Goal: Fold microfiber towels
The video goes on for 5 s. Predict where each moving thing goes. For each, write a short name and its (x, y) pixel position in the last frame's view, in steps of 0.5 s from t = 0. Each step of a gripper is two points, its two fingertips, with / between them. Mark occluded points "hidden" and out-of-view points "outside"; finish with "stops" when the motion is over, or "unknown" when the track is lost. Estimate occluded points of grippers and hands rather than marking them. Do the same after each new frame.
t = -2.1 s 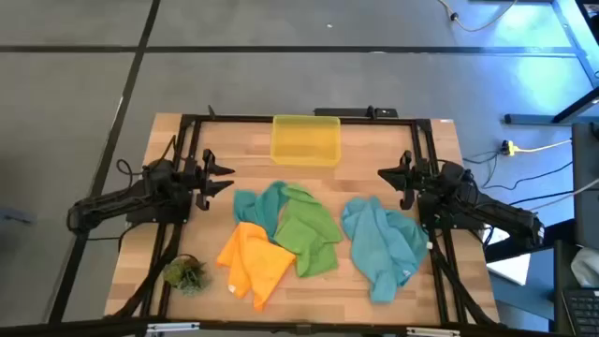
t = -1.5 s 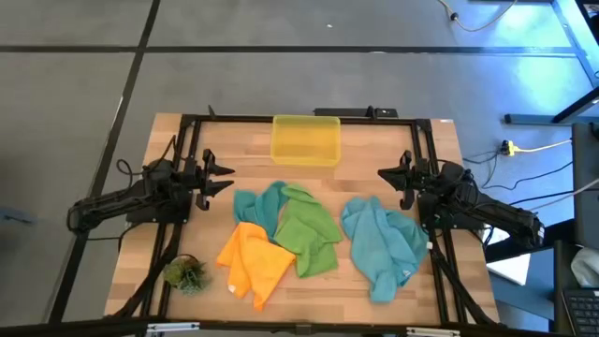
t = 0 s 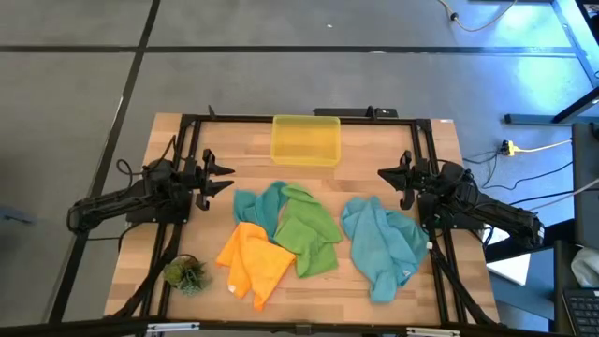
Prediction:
robot's right gripper: (378, 172)/(378, 171) (378, 172)/(378, 171) (378, 172)/(378, 171) (378, 172)/(378, 171) (379, 172)/(379, 171) (381, 166)/(381, 164) (410, 166)/(410, 164) (381, 172)/(381, 171) (363, 195)/(362, 193) (355, 199)/(354, 187) (344, 205)/(344, 195)

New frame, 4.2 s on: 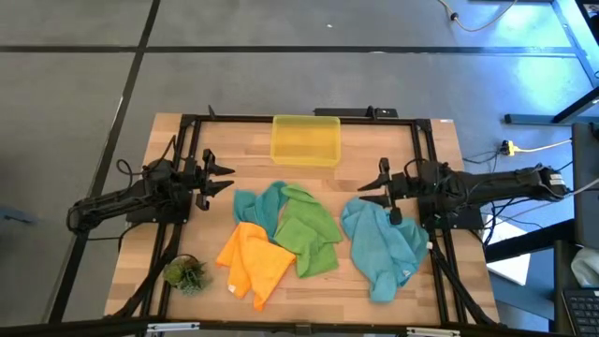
robot's left gripper: (235, 173)/(234, 182) (235, 173)/(234, 182) (235, 173)/(234, 182) (235, 173)/(234, 182) (235, 173)/(234, 182) (235, 173)/(234, 182) (235, 173)/(234, 182) (235, 173)/(234, 182) (213, 172)/(209, 183) (230, 169)/(226, 180) (244, 165)/(241, 176)
robot's right gripper: (359, 198)/(357, 190) (354, 201)/(353, 190) (343, 216)/(343, 208) (345, 241)/(343, 231) (341, 242)/(342, 233) (336, 245)/(337, 237) (336, 239)/(336, 239) (335, 232)/(335, 231) stops

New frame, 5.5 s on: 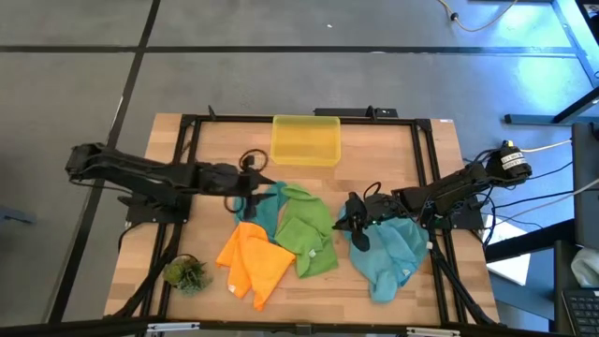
green microfiber towel: (308, 230) (308, 230) (308, 230) (308, 230) (308, 230) (308, 230) (314, 222) (324, 151) (322, 145) (321, 154) (317, 168)
robot's left gripper: (277, 184)/(277, 194) (279, 186)/(284, 194) (281, 186)/(287, 194) (281, 183)/(287, 191) (292, 186)/(295, 191) (287, 184)/(290, 188) (302, 167)/(302, 167) (279, 117)/(279, 117) (274, 105)/(274, 105) (274, 103)/(274, 103) (271, 169)/(271, 169)
robot's right gripper: (333, 228)/(333, 227) (333, 228)/(333, 228) (333, 228)/(333, 228) (333, 228)/(333, 228) (333, 228)/(333, 228) (333, 228)/(333, 228) (338, 213)/(338, 213) (368, 153)/(368, 153) (383, 128)/(383, 127) (384, 123)/(384, 123) (368, 173)/(368, 173)

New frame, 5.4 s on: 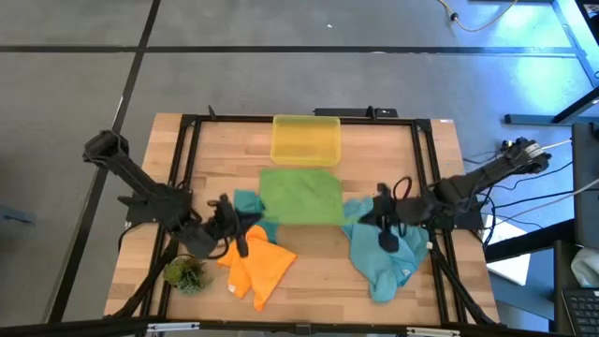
green microfiber towel: (301, 198) (303, 208) (304, 219) (304, 222) (304, 222) (304, 222) (305, 225) (306, 233) (307, 238) (305, 227) (304, 220)
robot's left gripper: (264, 218)/(264, 218) (260, 256)/(260, 256) (258, 255)/(259, 261) (263, 257)/(261, 268) (268, 261)/(262, 268) (273, 259)/(266, 264) (277, 266)/(271, 272) (276, 276)/(275, 277) (272, 298)/(272, 298) (264, 258)/(264, 258) (265, 225)/(265, 225)
robot's right gripper: (358, 224)/(358, 224) (360, 261)/(360, 261) (356, 261)/(356, 261) (356, 261)/(356, 261) (354, 258)/(354, 258) (354, 258)/(354, 257) (354, 258)/(354, 257) (354, 259)/(354, 258) (365, 278)/(365, 278) (351, 252)/(351, 252) (348, 222)/(348, 222)

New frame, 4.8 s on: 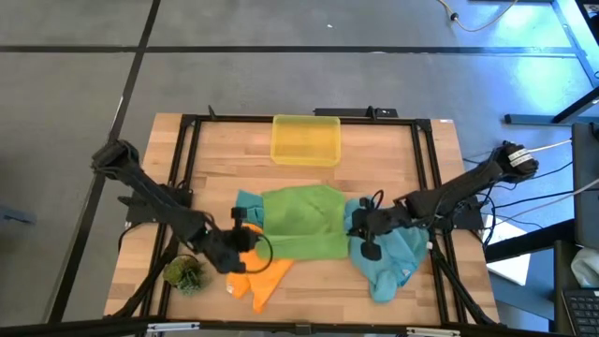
green microfiber towel: (303, 223) (305, 215) stops
robot's left gripper: (262, 237)/(262, 237) (265, 208)/(265, 208) (264, 197)/(264, 197) (268, 188)/(268, 193) (273, 177)/(275, 184) (316, 223)/(316, 233) (344, 226)/(344, 242) (337, 224)/(338, 239) (340, 227)/(342, 240) (340, 230)/(340, 230) (333, 232)/(333, 232)
robot's right gripper: (347, 234)/(347, 234) (347, 200)/(347, 200) (346, 190)/(346, 190) (347, 189)/(349, 184) (353, 183)/(356, 176) (355, 177)/(359, 170) (366, 172)/(369, 165) (367, 172)/(370, 165) (367, 172)/(370, 166) (365, 180)/(366, 175) (354, 214)/(353, 208)

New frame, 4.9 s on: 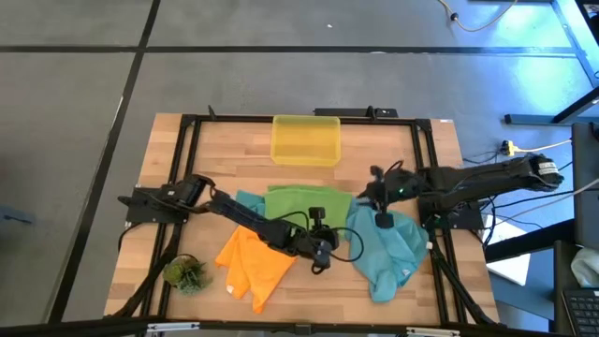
robot's left gripper: (336, 232)/(336, 232) (326, 231)/(326, 231) (328, 227)/(328, 227) (327, 223)/(327, 223) (328, 222)/(328, 222) (328, 223)/(328, 223) (328, 225)/(328, 225) (327, 228)/(327, 228) stops
robot's right gripper: (356, 207)/(355, 201) (350, 222)/(347, 210) (339, 219)/(338, 203) (340, 228)/(338, 213) (341, 234)/(340, 220) (338, 229)/(337, 215) (336, 223)/(336, 219) (336, 224)/(336, 220) (335, 219)/(335, 211) (331, 225)/(331, 217) (329, 223)/(329, 222)

